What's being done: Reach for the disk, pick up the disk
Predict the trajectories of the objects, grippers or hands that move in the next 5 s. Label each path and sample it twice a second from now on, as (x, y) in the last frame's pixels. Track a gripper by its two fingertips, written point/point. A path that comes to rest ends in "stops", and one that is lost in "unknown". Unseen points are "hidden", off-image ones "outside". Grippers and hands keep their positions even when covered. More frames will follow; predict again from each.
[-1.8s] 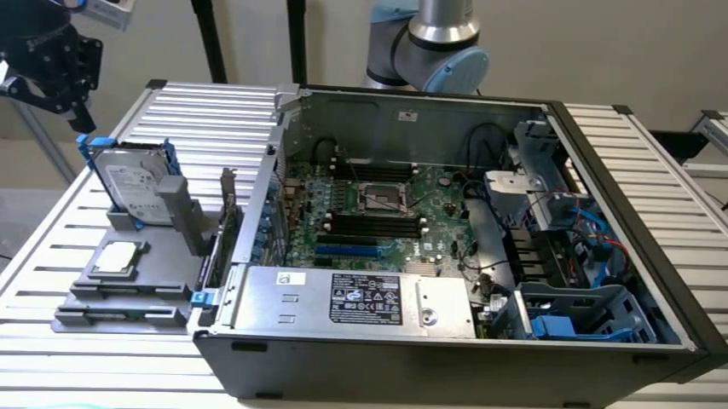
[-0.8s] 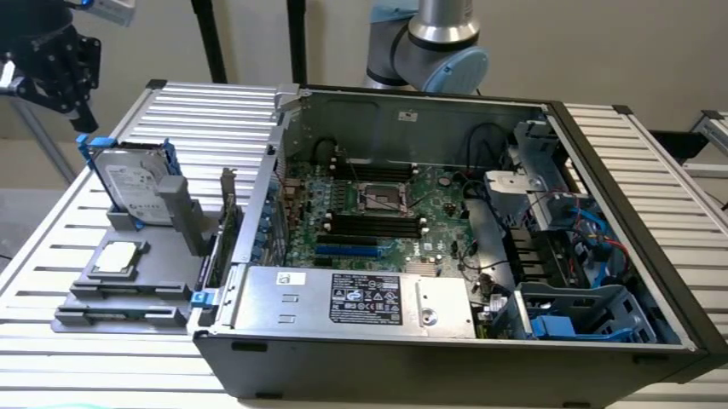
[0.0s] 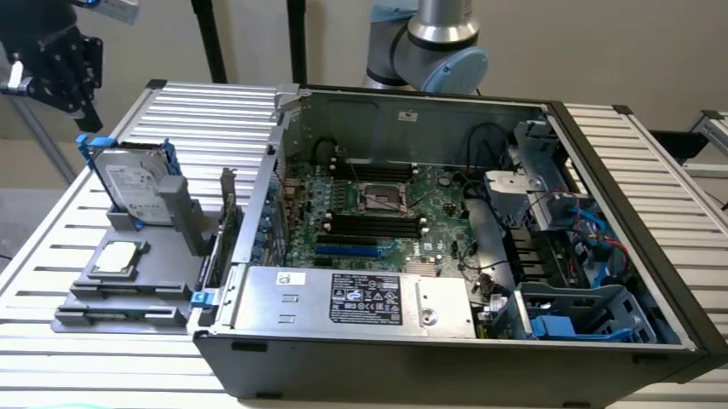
gripper: (97, 134)/(97, 134) (101, 132)/(101, 132) (102, 131)/(101, 132) (107, 124)/(97, 138) (111, 122)/(94, 145) (113, 128)/(98, 151) (115, 134)/(101, 156) (118, 140)/(104, 162) (120, 145)/(106, 167) (122, 149)/(109, 172) (123, 153)/(110, 175)

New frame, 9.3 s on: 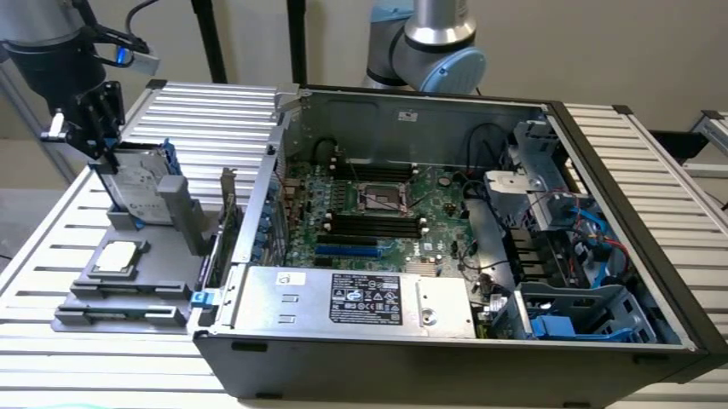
hard disk in blue caddy: (136, 184) (135, 178) (133, 172) (131, 166) (128, 155) (130, 141) (136, 128) (145, 116) (154, 104) (165, 89) (177, 73)
gripper: (122, 165)/(115, 177) (122, 165)/(115, 177) (119, 161)/(113, 172) (114, 149)/(107, 161) (108, 135)/(101, 147) (106, 120)/(98, 132) (112, 105)/(104, 117) (123, 90)/(115, 101) (136, 74)/(128, 85) (149, 56)/(142, 67) (162, 39)/(155, 49)

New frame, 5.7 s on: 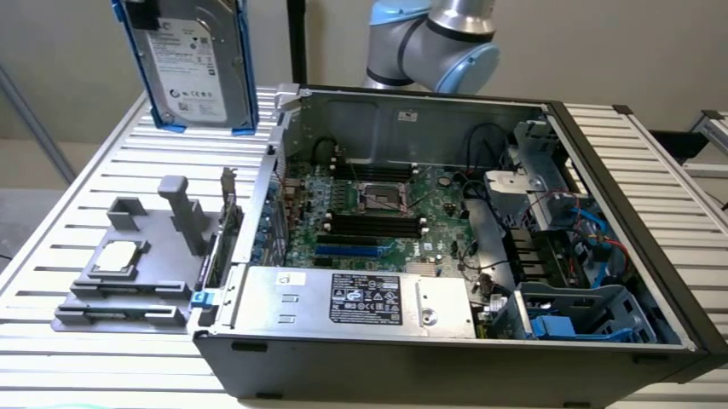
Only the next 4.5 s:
hard disk in blue caddy: (190, 59) (211, 62) (232, 65) (255, 69) (280, 72) (306, 75) (332, 78) (356, 82) (380, 86) (404, 90)
gripper: (172, 21)/(164, 32) (193, 26)/(187, 37) (218, 29)/(212, 41) (242, 33)/(238, 45) (267, 37)/(264, 49) (292, 41)/(291, 53) (318, 45)/(318, 58) (345, 49)/(345, 63) (370, 54)/(372, 68) (396, 59)/(399, 72)

